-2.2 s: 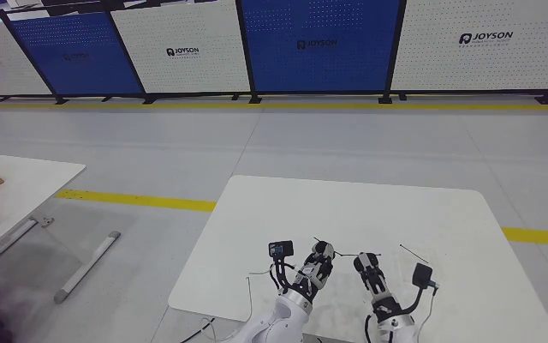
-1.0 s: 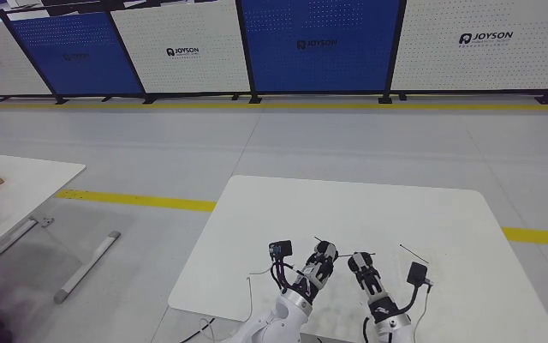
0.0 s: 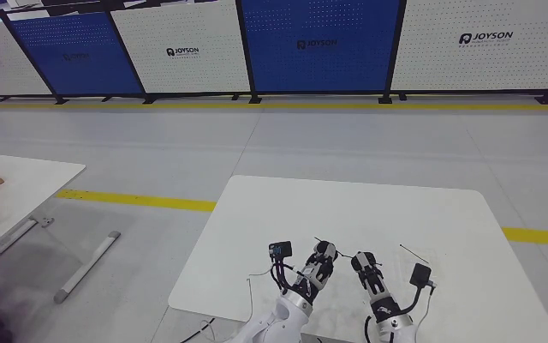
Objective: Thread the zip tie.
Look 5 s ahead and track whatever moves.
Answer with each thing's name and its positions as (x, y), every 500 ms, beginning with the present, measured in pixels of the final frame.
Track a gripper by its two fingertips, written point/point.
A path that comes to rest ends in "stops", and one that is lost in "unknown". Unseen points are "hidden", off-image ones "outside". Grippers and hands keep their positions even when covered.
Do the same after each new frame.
black zip tie: (362, 259) (360, 258) (358, 257) (357, 257) (358, 257) (358, 257) (357, 258) (357, 259) (355, 257) (352, 255) (350, 254)
robot's left gripper: (333, 242)/(333, 242) (332, 243)/(332, 243) (331, 241)/(331, 241) (332, 242)/(332, 242) (332, 243)/(333, 243) (326, 249)/(348, 248) (336, 246)/(336, 246) (336, 246)/(337, 246) (329, 246)/(342, 245) (336, 246)/(336, 246) (331, 244)/(331, 244)
robot's right gripper: (357, 251)/(357, 252) (354, 250)/(355, 253) (354, 251)/(356, 257) (356, 254)/(356, 254) (354, 253)/(354, 253) (356, 253)/(356, 253) (355, 254)/(355, 254) (355, 254)/(355, 255) (354, 255)/(355, 255) (353, 255)/(353, 255) (351, 253)/(357, 264)

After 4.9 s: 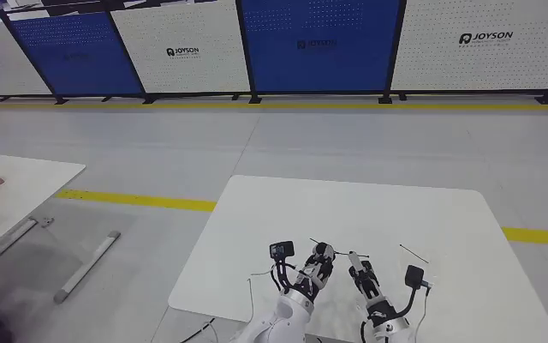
black zip tie: (349, 254) (350, 255) (351, 257) (352, 258) (351, 257) (351, 257) (349, 252) (346, 244) (345, 238) stops
robot's left gripper: (331, 244)/(331, 244) (332, 244)/(332, 244) (334, 245)/(334, 245) (334, 246)/(334, 246) (329, 244)/(332, 243) (335, 247)/(335, 247) (326, 241)/(326, 241) (320, 237)/(321, 236) stops
robot's right gripper: (350, 252)/(356, 262) (354, 252)/(357, 259) (355, 255)/(355, 255) (355, 256)/(355, 256) (355, 256)/(355, 256) (354, 255)/(354, 255) (353, 252)/(357, 260) (358, 258)/(365, 272) (347, 258)/(376, 266) (338, 265)/(372, 265) (334, 270)/(365, 268)

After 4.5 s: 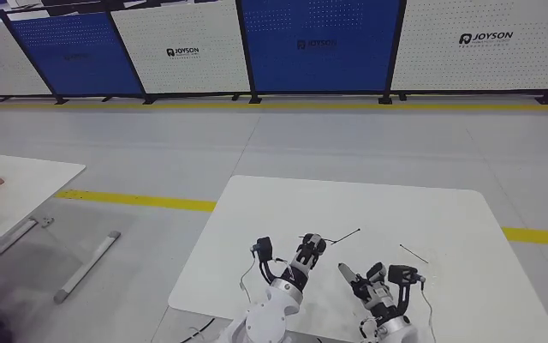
black zip tie: (317, 238) (319, 240) (322, 241) (324, 243) (326, 246) (327, 248) (329, 250) (329, 250) (327, 248) stops
black zip tie: (346, 237) (348, 239) (351, 240) (353, 243) (356, 246) (358, 249) (357, 252) (353, 250) (348, 252) (340, 253) (337, 254)
robot's left gripper: (318, 233)/(318, 233) (321, 235)/(321, 234) (323, 236)/(323, 236) (323, 237)/(323, 237) (328, 241)/(328, 241) (331, 243)/(331, 243) (332, 245)/(332, 244) (333, 245)/(333, 245) (332, 243)/(333, 243) (329, 240)/(329, 240) (328, 240)/(328, 240)
robot's right gripper: (338, 265)/(372, 265) (334, 270)/(365, 268) (340, 262)/(372, 264) (328, 259)/(354, 258) (331, 256)/(345, 254) (334, 254)/(344, 252) (337, 253)/(342, 252) (340, 253)/(340, 253) stops

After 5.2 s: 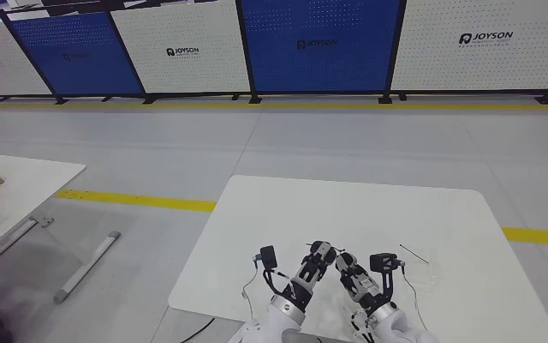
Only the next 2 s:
black zip tie: (324, 246) (324, 248) (313, 235) (308, 235) (305, 235)
black zip tie: (337, 255) (335, 256) (330, 242) (322, 242) (317, 243)
robot's left gripper: (328, 241)/(328, 241) (328, 242)/(328, 242) (314, 230)/(314, 230) (306, 230)/(306, 230) (300, 227)/(300, 227)
robot's right gripper: (336, 255)/(336, 255) (335, 256)/(336, 256) (347, 254)/(365, 252) (393, 255)/(405, 257) (412, 250)/(416, 256)

